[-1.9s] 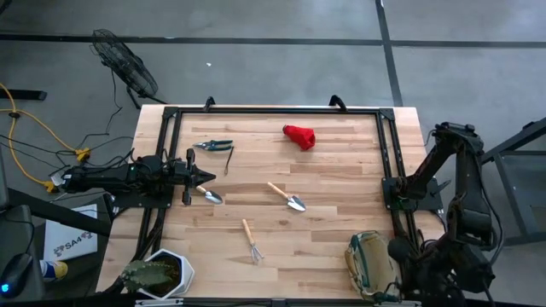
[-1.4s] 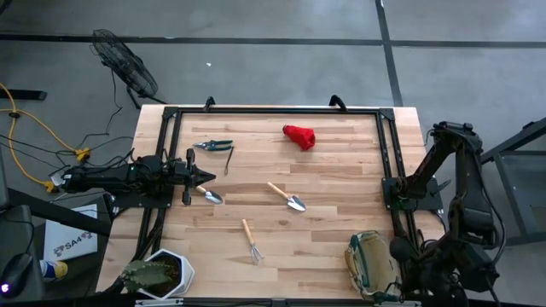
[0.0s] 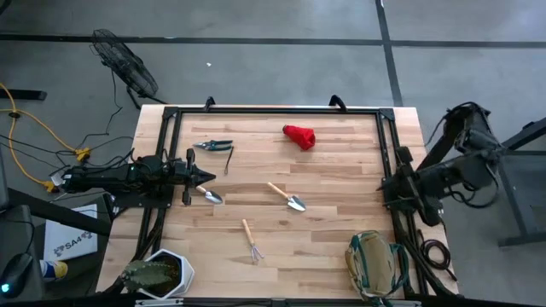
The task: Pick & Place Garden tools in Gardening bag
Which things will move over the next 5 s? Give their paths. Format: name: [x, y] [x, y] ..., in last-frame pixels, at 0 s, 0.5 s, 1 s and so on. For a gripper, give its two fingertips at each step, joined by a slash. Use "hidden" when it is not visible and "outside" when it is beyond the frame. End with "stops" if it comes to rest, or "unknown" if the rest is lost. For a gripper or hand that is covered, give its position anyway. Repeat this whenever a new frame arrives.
red rolled gloves: [300, 136] [300, 136] [300, 136] [300, 136] [300, 136] [300, 136] [300, 138] [300, 143] [300, 148] [311, 154] [338, 162]
robot's right gripper: [381, 207]/[375, 194] [356, 200]/[351, 187] [311, 171]/[308, 159] [277, 115]/[279, 106] [279, 101]/[283, 94] [292, 117]/[296, 110] [295, 132]/[300, 121] [300, 142]/[305, 131] [300, 152]/[304, 143] [309, 154]/[310, 153] [340, 163]/[341, 162]

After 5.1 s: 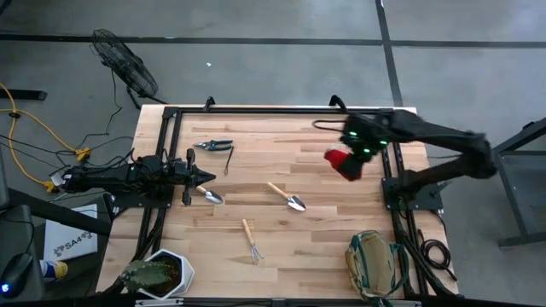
red rolled gloves: [344, 164] [373, 186] [380, 233] [386, 251] [386, 263] [381, 264] [379, 261] [378, 261] [378, 260] hidden hidden
beige and green gardening bag: [374, 265] [374, 265] [374, 265] [374, 265] [374, 265] [374, 265] [374, 265] [376, 264] [375, 256] [367, 221] [352, 187]
robot's right gripper: [347, 167]/[348, 166] [372, 192]/[373, 191] [382, 235]/[383, 235] [394, 253]/[396, 253] [388, 265]/[390, 265] [382, 267]/[384, 267] [377, 265]/[379, 265] [377, 258]/[379, 258] [376, 244]/[378, 244] [365, 211]/[366, 209] [343, 177]/[344, 175]

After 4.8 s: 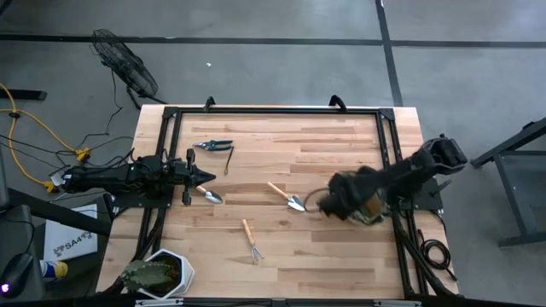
red rolled gloves: hidden [340, 170] hidden hidden hidden [299, 165] stops
beige and green gardening bag: [362, 200] [338, 168] [313, 162] [310, 163] [307, 164] stops
robot's right gripper: [352, 189]/[353, 187] [331, 163]/[331, 161] [304, 162]/[304, 160] [303, 166]/[303, 164] [302, 169]/[302, 159] [297, 165]/[299, 153] [301, 160]/[303, 149] [323, 160]/[327, 149] [345, 144]/[352, 133] [357, 154]/[366, 147] [358, 150]/[367, 142]

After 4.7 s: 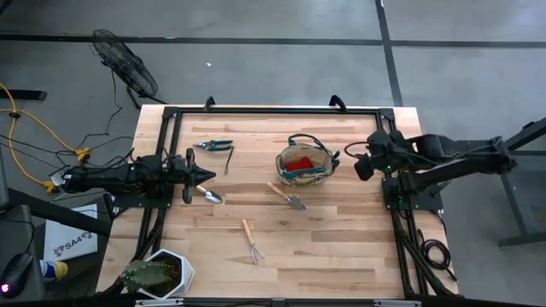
robot's left gripper: [216, 175]/[216, 175] [219, 166]/[219, 166] [221, 156]/[222, 156] [217, 153]/[224, 157] [219, 164]/[227, 167] [220, 167]/[227, 170] [223, 168]/[230, 171] [221, 169]/[228, 172] [221, 170]/[223, 171] stops

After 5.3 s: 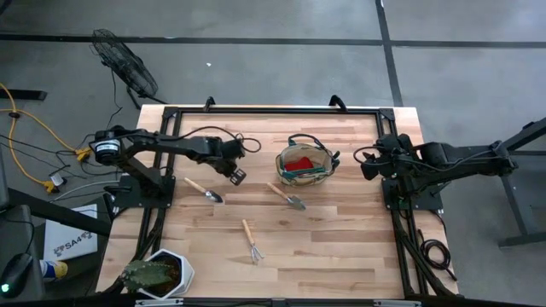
green pruning shears: hidden hidden hidden [247, 152] [251, 148] [258, 145] [269, 147] [271, 147] [279, 150] [284, 152] [285, 150]
robot's left gripper: [233, 170]/[233, 170] [251, 164]/[251, 164] [251, 150]/[251, 150] [248, 141]/[248, 141] [250, 135]/[250, 135] [253, 130]/[253, 130] [261, 129]/[261, 129] [270, 130]/[270, 130] [278, 135]/[278, 135] [283, 133]/[283, 133] [283, 130]/[283, 130]

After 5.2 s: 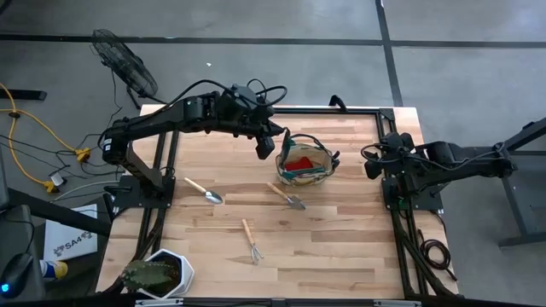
green pruning shears: [285, 148] [280, 148] [275, 149] [276, 154] [278, 157] [279, 159] stops
robot's left gripper: [282, 130]/[282, 130] [274, 131]/[274, 131] [267, 130]/[267, 130] [270, 132]/[270, 132] [275, 141]/[275, 141] [280, 143]/[280, 143] [281, 142]/[281, 142] [278, 143]/[278, 143] [277, 147]/[277, 147] [276, 145]/[278, 150] [272, 133]/[278, 148]

